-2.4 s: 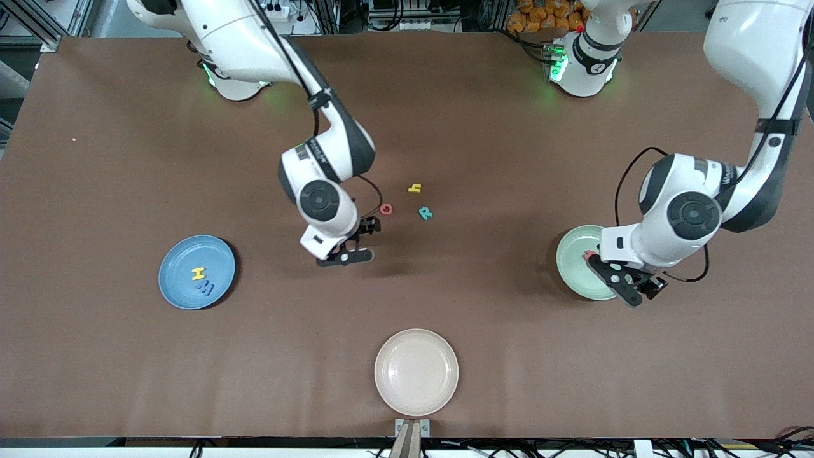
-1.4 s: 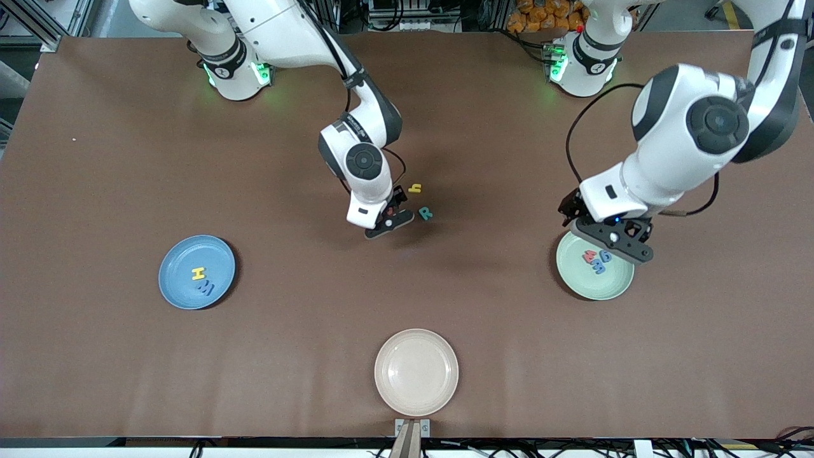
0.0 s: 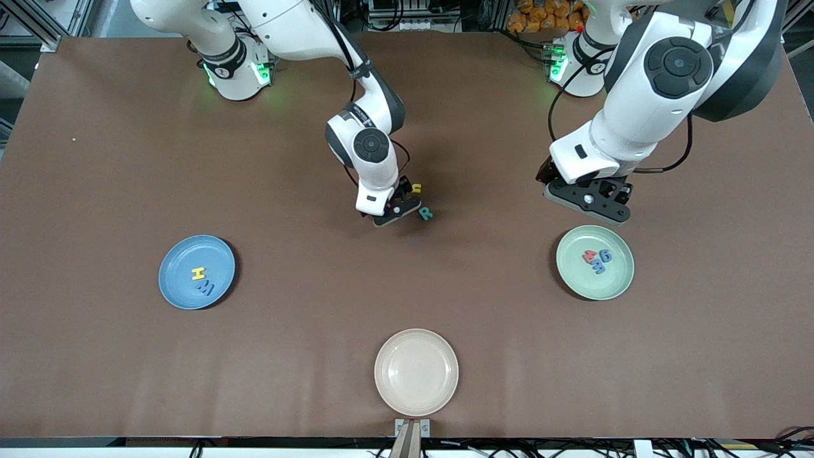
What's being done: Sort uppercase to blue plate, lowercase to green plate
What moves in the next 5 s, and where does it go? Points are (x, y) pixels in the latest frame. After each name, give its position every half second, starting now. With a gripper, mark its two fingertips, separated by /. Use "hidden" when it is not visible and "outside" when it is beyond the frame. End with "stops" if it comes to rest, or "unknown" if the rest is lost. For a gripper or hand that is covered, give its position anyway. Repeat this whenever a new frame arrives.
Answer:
robot's left gripper: (546, 193)/(590, 211) (546, 194)/(590, 212) (525, 184)/(566, 204) (480, 165)/(512, 190) (433, 165)/(452, 194) (417, 166)/(430, 194) (409, 162)/(416, 187) (413, 168)/(417, 190) (411, 170)/(413, 190) (415, 177)/(417, 198) (414, 178)/(416, 197)
robot's right gripper: (373, 213)/(400, 199) (382, 212)/(393, 206) (378, 217)/(389, 211) (315, 253)/(328, 249) (221, 273)/(236, 270) (171, 275)/(186, 272) (179, 261)/(198, 257) (173, 259)/(209, 251) (182, 260)/(217, 253) stops

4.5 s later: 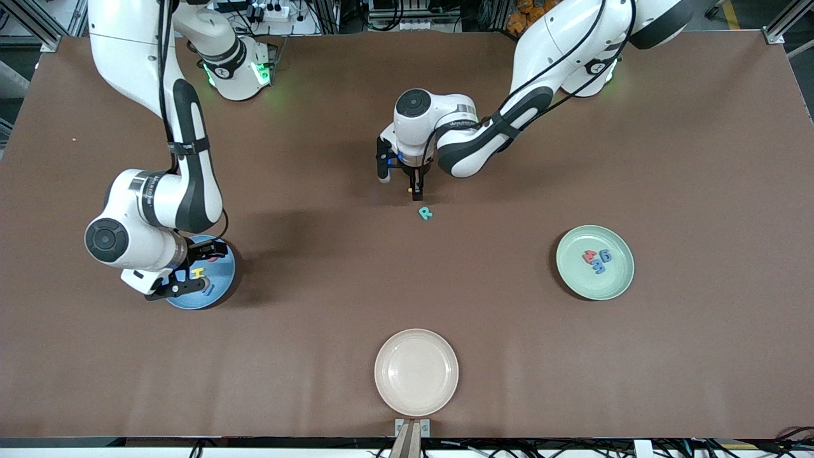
yellow lowercase letter h: (415, 188) (415, 188) (415, 188) hidden (493, 214) hidden hidden hidden (612, 275) stops
robot's left gripper: (415, 177)/(416, 198) (414, 178)/(416, 197) (414, 180)/(415, 196) (418, 192)/(419, 200) (457, 203)/(462, 211) (563, 228)/(572, 235) (617, 235)/(627, 241) (610, 242)/(620, 247) (612, 254)/(644, 265) (627, 228)/(675, 242) (653, 194)/(705, 204)
robot's right gripper: (187, 261)/(221, 254) (187, 262)/(221, 254) (187, 262)/(222, 254) (187, 262)/(222, 254) (206, 261)/(241, 253) (275, 263)/(308, 250) (347, 255)/(375, 235) (401, 236)/(426, 217) (413, 227)/(436, 207) stops

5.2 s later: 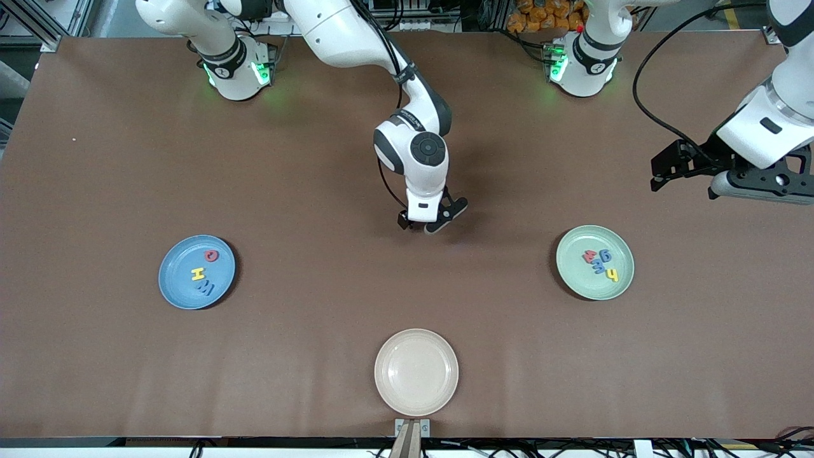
robot's left gripper: (654, 188)/(707, 194) (658, 182)/(711, 187) (662, 181)/(715, 185) (672, 177)/(726, 180) (678, 174)/(732, 177) (684, 175)/(738, 175) (687, 176)/(741, 174) (686, 175)/(740, 174) (686, 175)/(740, 174) (687, 175)/(741, 173) (693, 174)/(748, 172)
robot's right gripper: (410, 225)/(434, 206) (412, 225)/(436, 206) (412, 225)/(436, 206) (412, 225)/(434, 208) (420, 222)/(429, 215) (420, 223)/(429, 217) (409, 234)/(418, 230) (367, 268)/(377, 266) (278, 297)/(289, 293) (207, 290)/(217, 284) (199, 285)/(218, 273)

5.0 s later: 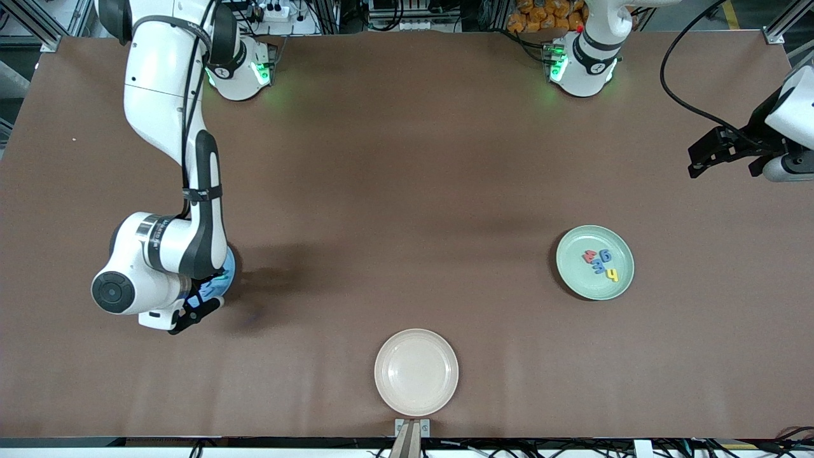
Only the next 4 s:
robot's right gripper: (199, 285)/(219, 272) (187, 288)/(217, 271) (183, 289)/(213, 273) (174, 261)/(207, 248) (144, 243)/(181, 230) (93, 237)/(139, 223) (11, 195)/(68, 182) outside/(49, 142) outside/(44, 150)

